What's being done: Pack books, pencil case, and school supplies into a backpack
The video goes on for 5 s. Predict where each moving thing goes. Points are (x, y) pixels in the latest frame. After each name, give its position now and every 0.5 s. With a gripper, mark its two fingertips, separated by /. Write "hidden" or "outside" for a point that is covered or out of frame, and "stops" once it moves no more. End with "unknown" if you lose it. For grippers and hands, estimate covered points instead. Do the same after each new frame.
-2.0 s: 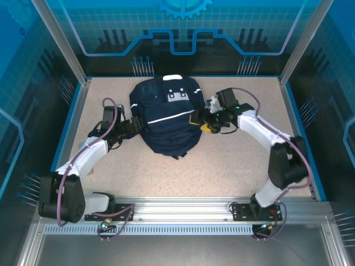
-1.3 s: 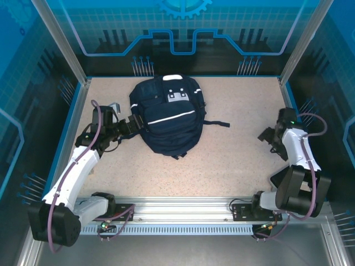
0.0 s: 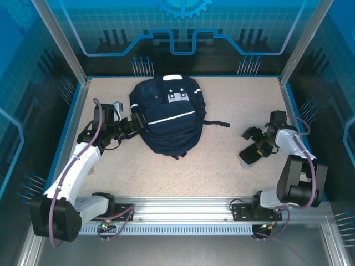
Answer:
navy blue backpack: (168, 115) (168, 115) (168, 115) (168, 115) (168, 115) (168, 115) (168, 115) (168, 115) (169, 117) (171, 121) (173, 125)
black smartphone: (252, 153) (248, 152) (245, 151) (243, 149) (242, 146) (238, 145) (234, 144) (228, 143) (218, 140) (204, 136) (189, 131)
left gripper: (145, 124)/(141, 115) (146, 124)/(141, 115) (146, 124)/(142, 115) (158, 130)/(158, 121) (173, 138)/(177, 129) (173, 138)/(178, 130) (172, 138)/(178, 132) (168, 133)/(173, 128) (166, 129)/(171, 124) (169, 127)/(173, 121) (172, 125)/(175, 119)
right gripper: (244, 135)/(260, 154) (239, 139)/(257, 155) (233, 142)/(255, 156) (233, 142)/(251, 154) (234, 139)/(249, 150) (230, 138)/(246, 149) (227, 137)/(242, 147) (220, 137)/(236, 146) (212, 134)/(226, 143) (201, 128)/(211, 138) (190, 123)/(197, 134)

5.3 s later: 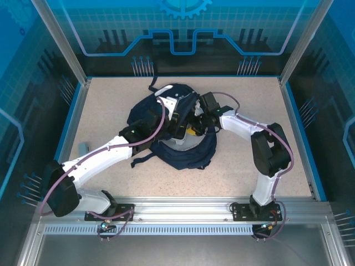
navy blue backpack: (174, 127) (173, 126) (171, 122) (169, 120) (168, 119) (168, 119) (168, 119) (168, 119) (168, 119) (167, 120) (163, 121)
left gripper: (174, 124)/(177, 117) (176, 122)/(179, 115) (177, 119)/(179, 112) (174, 123)/(176, 115) (167, 137)/(167, 127) (162, 153)/(162, 142) (162, 153)/(162, 144) (161, 150)/(162, 142) (160, 149)/(161, 143) (160, 150)/(162, 145) (166, 157)/(168, 150)
right gripper: (184, 119)/(188, 131) (179, 120)/(182, 130) (179, 117)/(182, 127) (186, 116)/(187, 128) (200, 118)/(198, 131) (199, 115)/(196, 126) (192, 113)/(190, 125) (188, 113)/(186, 126) (187, 116)/(186, 128) (184, 123)/(182, 133) (182, 126)/(180, 135)

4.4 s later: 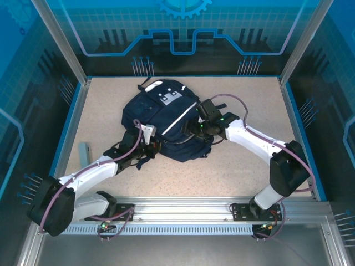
navy blue backpack: (168, 120) (163, 121) (161, 122) (160, 122) stops
left gripper: (159, 149)/(160, 144) (165, 155)/(167, 149) (166, 155)/(167, 147) (160, 146)/(158, 136) (156, 140)/(151, 129) (154, 138)/(149, 128) (154, 140)/(150, 131) (155, 141)/(152, 134) stops
right gripper: (185, 122)/(183, 132) (182, 126)/(180, 135) (178, 132)/(177, 141) (170, 143)/(173, 153) (165, 149)/(170, 160) (164, 149)/(170, 159) (165, 150)/(172, 161) (167, 151)/(174, 162) (171, 152)/(177, 162) (183, 145)/(188, 155) (183, 140)/(187, 150)

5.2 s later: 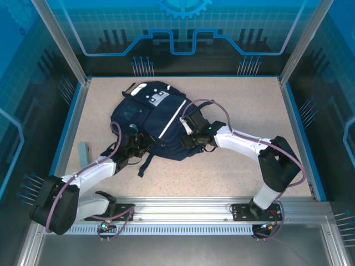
navy blue backpack: (158, 120) (158, 120) (159, 120) (165, 120) (168, 119) stops
left gripper: (154, 141)/(151, 136) (154, 141)/(151, 136) (154, 140)/(151, 135) (154, 136)/(151, 131) (146, 133)/(142, 127) (143, 135)/(140, 127) (147, 145)/(152, 131) (146, 147)/(151, 133) (146, 146)/(151, 133) (145, 144)/(149, 133) (143, 141)/(146, 133)
right gripper: (181, 139)/(186, 148) (185, 138)/(190, 148) (187, 136)/(192, 146) (190, 136)/(194, 146) (174, 140)/(178, 149) (164, 142)/(168, 150) (164, 142)/(168, 150) (165, 142)/(169, 150) (165, 142)/(168, 150) (173, 140)/(176, 149) (183, 138)/(187, 147)

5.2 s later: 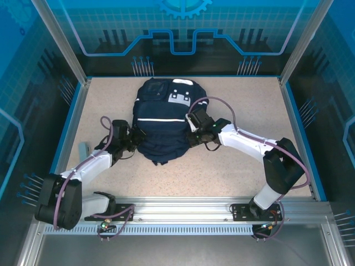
left gripper: (143, 140)/(145, 134) (141, 141)/(144, 134) (140, 141)/(143, 134) (141, 142)/(144, 135) (142, 143)/(146, 135) (144, 142)/(149, 133) (147, 134)/(147, 123) (148, 126)/(144, 116) (151, 123)/(148, 114) (155, 121)/(151, 113) (155, 122)/(151, 114)
right gripper: (187, 137)/(191, 146) (177, 139)/(182, 147) (168, 140)/(173, 149) (172, 133)/(176, 141) (184, 121)/(187, 130) (190, 113)/(193, 121) (186, 107)/(188, 116) (177, 110)/(179, 120) (172, 120)/(175, 130) (172, 130)/(176, 138) (173, 132)/(178, 140)

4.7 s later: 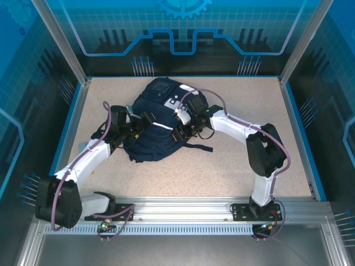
navy blue backpack: (164, 120) (164, 120) (164, 120) (168, 120) (174, 120) stops
left gripper: (155, 121)/(151, 113) (155, 123)/(151, 115) (154, 127)/(151, 118) (155, 129)/(153, 120) (157, 129)/(156, 119) (168, 140)/(168, 130) (177, 150)/(177, 139) (176, 149)/(177, 138) (175, 146)/(177, 137) (177, 144)/(180, 137) (179, 143)/(182, 136)
right gripper: (172, 132)/(177, 141) (174, 131)/(179, 140) (174, 132)/(180, 141) (171, 140)/(177, 149) (168, 145)/(172, 154) (180, 132)/(181, 142) (189, 122)/(187, 132) stops

